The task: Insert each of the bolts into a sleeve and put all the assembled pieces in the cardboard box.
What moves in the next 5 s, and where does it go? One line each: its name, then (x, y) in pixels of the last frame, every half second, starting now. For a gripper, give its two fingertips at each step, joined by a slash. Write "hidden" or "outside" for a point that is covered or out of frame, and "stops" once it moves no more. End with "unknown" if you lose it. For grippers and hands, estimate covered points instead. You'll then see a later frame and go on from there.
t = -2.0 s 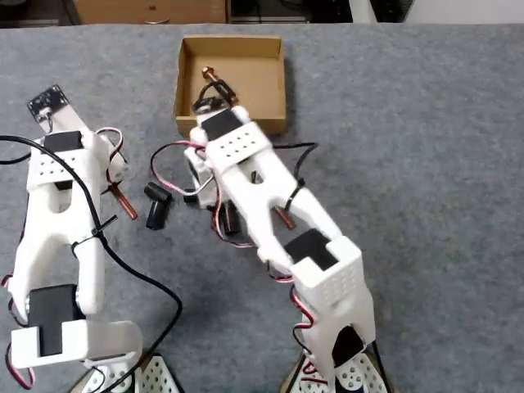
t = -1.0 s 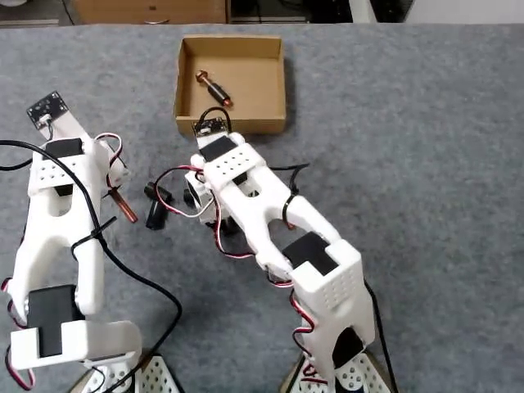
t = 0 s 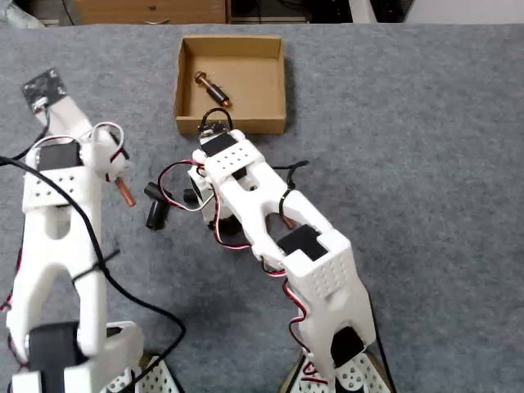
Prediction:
copper bolt: (120, 182) (129, 168) (153, 151) (189, 141) (223, 143) (223, 140) (218, 134) (209, 135) (209, 146) (221, 162) (230, 167)
black sleeve: (230, 222) (237, 205) (244, 192) (248, 194) (250, 212) (245, 215) (239, 212) (240, 202) (238, 198) (234, 202) (234, 203)
left gripper: (106, 170)/(117, 164) (115, 156)/(127, 149) (141, 137)/(152, 132) (178, 124)/(191, 120) (214, 121)/(230, 119) (213, 120)/(231, 119) (207, 113)/(225, 113) (198, 114)/(217, 115) (197, 126)/(217, 127) (210, 141)/(228, 142) (219, 145)/(238, 147)
right gripper: (220, 227)/(238, 219) (228, 210)/(246, 203) (234, 198)/(253, 185) (237, 198)/(257, 185) (240, 216)/(258, 204) (234, 219)/(253, 207) (229, 216)/(248, 204) (229, 206)/(249, 194) (228, 203)/(247, 190) (224, 208)/(243, 194) (224, 209)/(244, 194)

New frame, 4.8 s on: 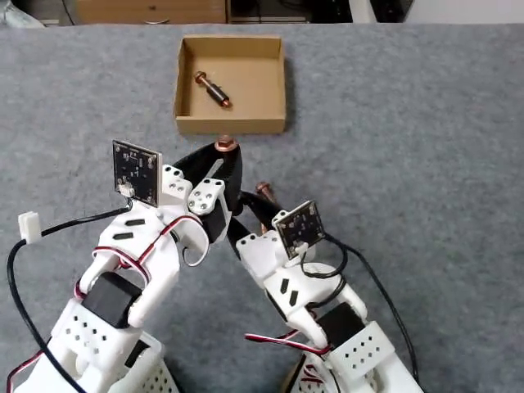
copper bolt: (228, 167) (232, 166) (231, 169) (229, 171) (228, 174) (229, 181) (234, 186) (234, 197) (245, 183) (248, 137) (244, 106)
black sleeve: (234, 203) (234, 203) (234, 204) (234, 205) (234, 206) (234, 206) (234, 206) hidden (247, 178) (249, 140) (244, 108)
left gripper: (217, 145)/(236, 147) (223, 144)/(242, 147) (220, 147)/(239, 150) (217, 151)/(237, 153) (215, 155)/(235, 157) (215, 162)/(239, 165) (219, 165)/(249, 174) (214, 165)/(248, 179) (150, 127)/(164, 130) (139, 137)/(149, 139) (145, 154)/(155, 154)
right gripper: (224, 209)/(243, 194) (224, 209)/(244, 195) (224, 210)/(244, 196) (224, 211)/(243, 197) (224, 211)/(243, 197) (224, 211)/(243, 197) (225, 210)/(244, 196) (225, 209)/(244, 194) (233, 181)/(255, 171) (236, 142)/(259, 130) (233, 112)/(254, 102)

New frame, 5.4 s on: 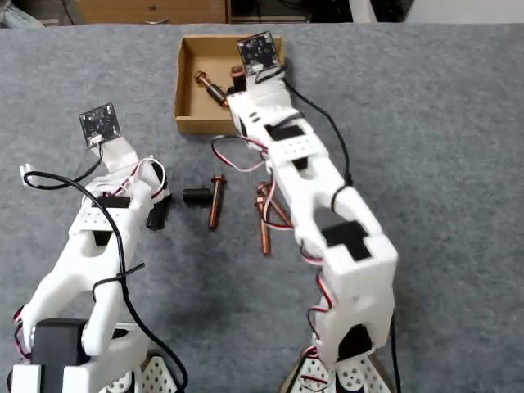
black sleeve: (240, 85) hidden hidden (250, 102) stops
left gripper: (149, 166)/(160, 165) (149, 166)/(160, 165) (149, 170)/(163, 158) (147, 181)/(168, 164) (161, 182)/(183, 168) (197, 180)/(222, 177) (213, 187)/(242, 188) (210, 184)/(239, 185) (206, 184)/(234, 185) (205, 189)/(233, 190) (211, 192)/(230, 194)
right gripper: (230, 90)/(250, 83) (232, 79)/(257, 76) (238, 88)/(266, 83) (256, 109)/(282, 101) (283, 168)/(308, 161) (321, 195)/(347, 191) (332, 203)/(357, 200) stops

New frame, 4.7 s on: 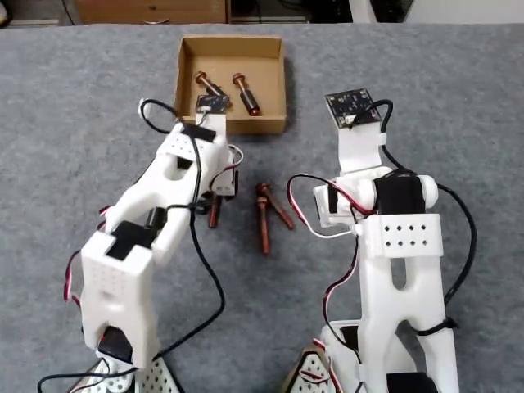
copper bolt: (216, 201) (220, 201) (215, 183) (103, 156) (39, 223) (39, 241) (39, 245) (38, 243) (38, 242) (39, 239) (54, 222)
left gripper: (205, 193)/(233, 195) (215, 192)/(228, 193) (209, 170)/(222, 171) (93, 147)/(106, 142) (28, 220)/(38, 210) (27, 240)/(36, 230) (27, 244)/(36, 234) (26, 242)/(35, 232) (25, 241)/(34, 231) (27, 239)/(36, 229) (42, 220)/(52, 211)
right gripper: (332, 202)/(358, 199) (332, 202)/(358, 199) (333, 198)/(359, 195) (288, 201)/(309, 188) (196, 213)/(209, 188) (188, 212)/(200, 188) (188, 213)/(199, 191) (190, 213)/(198, 194) (189, 211)/(197, 194) (186, 205)/(194, 189) (191, 201)/(200, 185)

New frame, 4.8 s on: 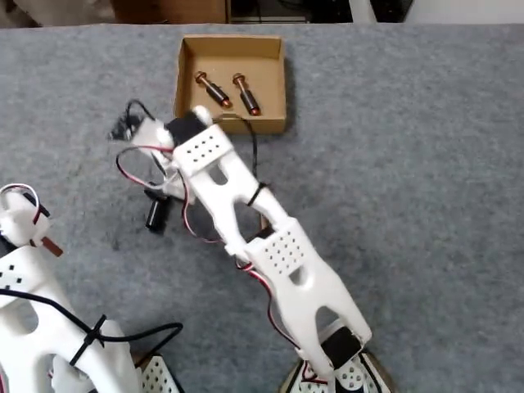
copper bolt: (41, 237) (74, 199) (106, 161) (139, 123) (160, 130) (181, 138) (201, 146) (215, 152) (222, 155) stops
black sleeve: hidden hidden hidden (246, 191) (243, 189) (240, 187) (237, 185) (233, 181) stops
left gripper: (29, 237)/(38, 227) (62, 195)/(74, 187) (95, 154)/(111, 148) (129, 112)/(147, 108) (148, 117)/(168, 114) (168, 123)/(188, 121) (187, 128)/(209, 127) (202, 133)/(223, 133) (206, 136)/(227, 137) stops
right gripper: (183, 201)/(192, 184) (201, 201)/(213, 185) (219, 202)/(235, 186) (237, 202)/(256, 188) (233, 198)/(253, 185) (230, 194)/(250, 182) (227, 190)/(246, 179) (223, 190)/(242, 175) stops

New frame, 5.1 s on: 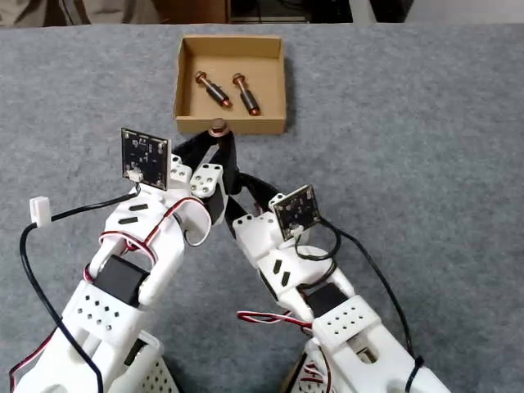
copper bolt: (246, 94) (246, 94) (246, 94) (246, 94) (246, 94) (246, 94) (246, 94) (246, 94) hidden (231, 97) (227, 97)
black sleeve: (250, 102) (250, 102) (250, 102) (250, 102) (250, 102) (250, 102) hidden hidden hidden (232, 102) (228, 102)
copper bolt: (224, 151) (225, 153) (227, 159) (230, 163) (235, 166) (239, 161) (236, 123) (234, 89) hidden hidden hidden
black sleeve: (232, 181) (232, 182) hidden hidden hidden (239, 164) (236, 124) (233, 88) hidden hidden hidden
left gripper: (209, 133)/(229, 133) (210, 135)/(231, 137) (213, 142)/(241, 144) (205, 139)/(233, 141) (178, 118)/(196, 120) (149, 101)/(159, 102) (126, 96)/(137, 98) (117, 94)/(128, 97) (117, 94)/(128, 97) (121, 106)/(143, 99) (101, 140)/(126, 128)
right gripper: (223, 189)/(241, 174) (223, 190)/(241, 175) (223, 190)/(241, 175) (224, 186)/(243, 173) (227, 177)/(246, 167) (228, 163)/(249, 154) (225, 125)/(246, 116) (225, 91)/(247, 82) (238, 70)/(262, 69) (244, 77)/(281, 74) (238, 119)/(272, 108)

